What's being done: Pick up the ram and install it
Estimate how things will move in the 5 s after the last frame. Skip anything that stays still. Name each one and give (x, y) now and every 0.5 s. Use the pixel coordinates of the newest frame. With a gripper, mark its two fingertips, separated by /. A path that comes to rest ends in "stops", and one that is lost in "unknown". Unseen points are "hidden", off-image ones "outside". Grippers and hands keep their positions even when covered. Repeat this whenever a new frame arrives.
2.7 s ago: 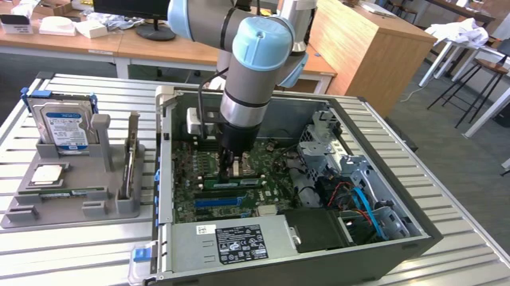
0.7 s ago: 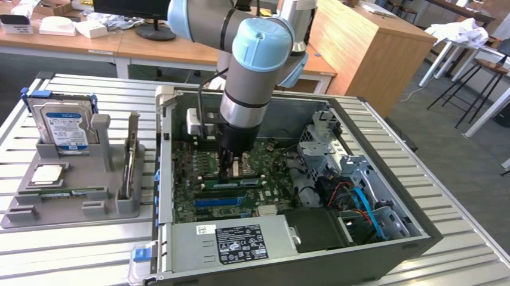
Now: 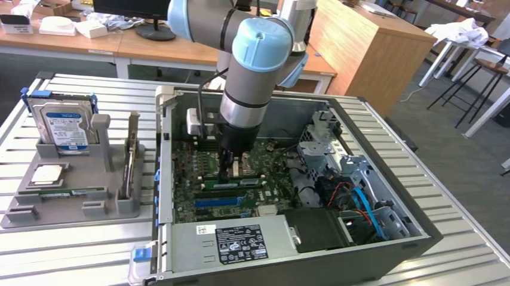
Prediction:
gripper: (222, 181)/(222, 181) (222, 180)/(222, 180) (223, 178)/(223, 178) (223, 176)/(223, 176) (224, 172)/(224, 172) (225, 169)/(225, 169) (226, 166)/(226, 166) (227, 162)/(227, 162) (228, 159)/(228, 159) (229, 156)/(229, 156) (230, 152)/(230, 152)

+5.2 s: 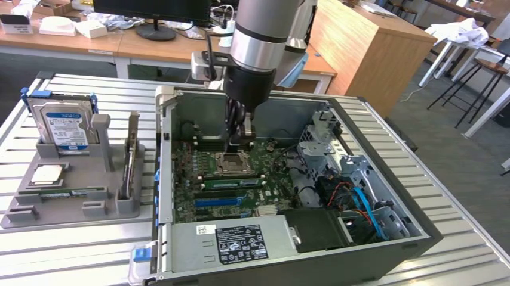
gripper: (230, 151)/(230, 151) (231, 148)/(231, 148) (231, 145)/(231, 145) (232, 143)/(232, 143) (232, 143)/(232, 143) (232, 143)/(232, 143) (234, 143)/(234, 143) (238, 143)/(238, 143) (242, 143)/(242, 143) (251, 144)/(251, 144) (255, 144)/(255, 144)

